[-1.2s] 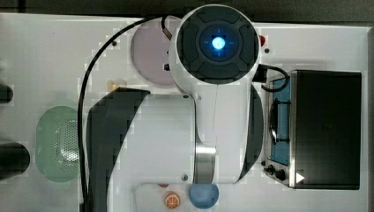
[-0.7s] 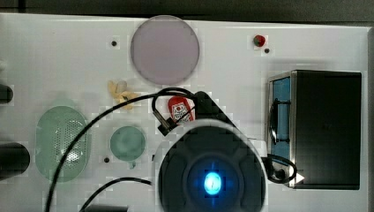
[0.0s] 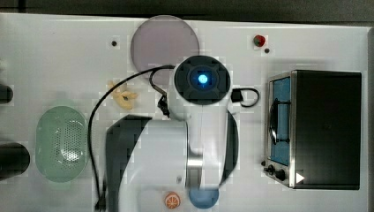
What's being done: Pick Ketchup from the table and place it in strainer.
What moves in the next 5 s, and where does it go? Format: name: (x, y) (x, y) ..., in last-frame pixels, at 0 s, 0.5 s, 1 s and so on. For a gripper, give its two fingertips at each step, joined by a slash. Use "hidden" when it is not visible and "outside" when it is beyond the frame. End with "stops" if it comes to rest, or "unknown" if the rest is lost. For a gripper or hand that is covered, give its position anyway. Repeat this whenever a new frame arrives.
red ketchup bottle: hidden (183, 117) hidden hidden (184, 116) (185, 114) (185, 101) (144, 100) (97, 115) (53, 133) (58, 133)
gripper: (202, 129)/(172, 112) (201, 121)/(173, 119) (195, 107)/(168, 110) (192, 119)/(169, 123) (191, 125)/(174, 128) (193, 127)/(176, 129) (198, 115)/(176, 118) (158, 109)/(132, 109) (103, 138)/(80, 139) (60, 142)/(36, 142) (62, 143)/(37, 141)

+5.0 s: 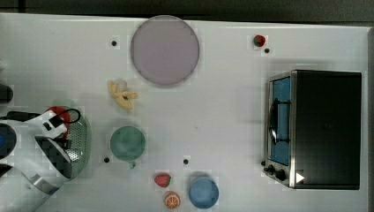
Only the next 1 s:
red ketchup bottle: (58, 133) (74, 135) (72, 137)
gripper: (63, 143)/(37, 141) (75, 142)/(47, 138) (97, 125)/(67, 116)

